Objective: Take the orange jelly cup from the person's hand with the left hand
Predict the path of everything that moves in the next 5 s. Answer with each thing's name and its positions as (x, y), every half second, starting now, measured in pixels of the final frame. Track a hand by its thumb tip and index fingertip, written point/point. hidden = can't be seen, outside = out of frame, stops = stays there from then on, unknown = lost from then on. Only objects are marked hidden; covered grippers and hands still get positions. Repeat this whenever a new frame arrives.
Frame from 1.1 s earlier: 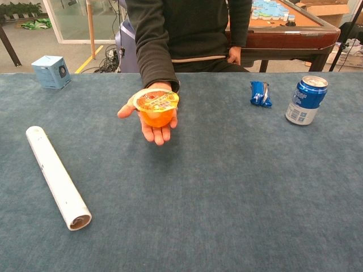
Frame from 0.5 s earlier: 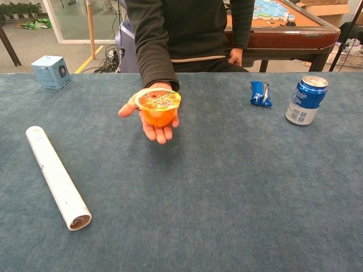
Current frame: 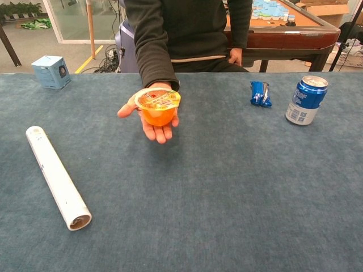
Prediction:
orange jelly cup: (158, 106) (159, 103) (159, 103) (159, 103) (159, 103) (157, 102) (142, 96) (107, 103) (93, 126) (93, 150) (95, 155)
left robot hand: outside (57, 88)/(85, 26) (116, 98)/(157, 45) (140, 109)/(184, 67) (149, 116)/(189, 81) (150, 119)/(183, 94) (137, 113)/(167, 88) (103, 121)/(135, 95) (87, 146)/(121, 119) (85, 171)/(121, 144) (86, 173)/(134, 133)
human hand on the left: (119, 115)/(152, 139) (115, 118)/(153, 138) (114, 119)/(151, 139) (113, 118)/(151, 139) (113, 117)/(151, 138) (112, 117)/(150, 138) (112, 116)/(148, 137) (113, 116)/(148, 136) (114, 117)/(148, 136) (114, 117)/(149, 135) (132, 118)/(151, 134)

